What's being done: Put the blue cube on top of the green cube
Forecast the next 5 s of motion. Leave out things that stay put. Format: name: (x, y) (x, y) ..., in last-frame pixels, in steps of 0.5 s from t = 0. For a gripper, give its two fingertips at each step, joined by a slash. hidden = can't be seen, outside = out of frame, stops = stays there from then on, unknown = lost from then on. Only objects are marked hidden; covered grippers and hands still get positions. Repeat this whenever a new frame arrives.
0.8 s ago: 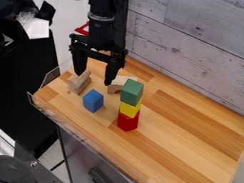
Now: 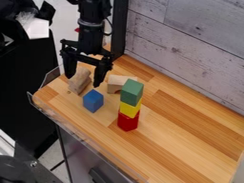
blue cube: (93, 101) (93, 101) (93, 101) (93, 101) (93, 101) (93, 101) (93, 101) (91, 93) (106, 55) (123, 26) (135, 62)
black robot gripper: (69, 78)/(96, 87) (64, 81)/(90, 89) (64, 74)/(90, 83) (65, 87)/(89, 96) (69, 93)/(93, 102) (72, 98)/(96, 108) (77, 102)/(95, 110) (76, 97)/(93, 103) (88, 58)/(108, 66) (103, 29)/(126, 38) (116, 62)/(136, 73)

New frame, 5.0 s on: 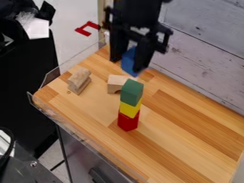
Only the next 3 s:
blue cube: (135, 62) (136, 70) (136, 74) (134, 77) (132, 79) stops
black robot gripper: (116, 62)/(136, 73) (118, 71)/(137, 81) (117, 76)/(136, 85) (115, 78)/(134, 87) (111, 80)/(139, 92) (90, 64)/(120, 74) (70, 47)/(100, 56)

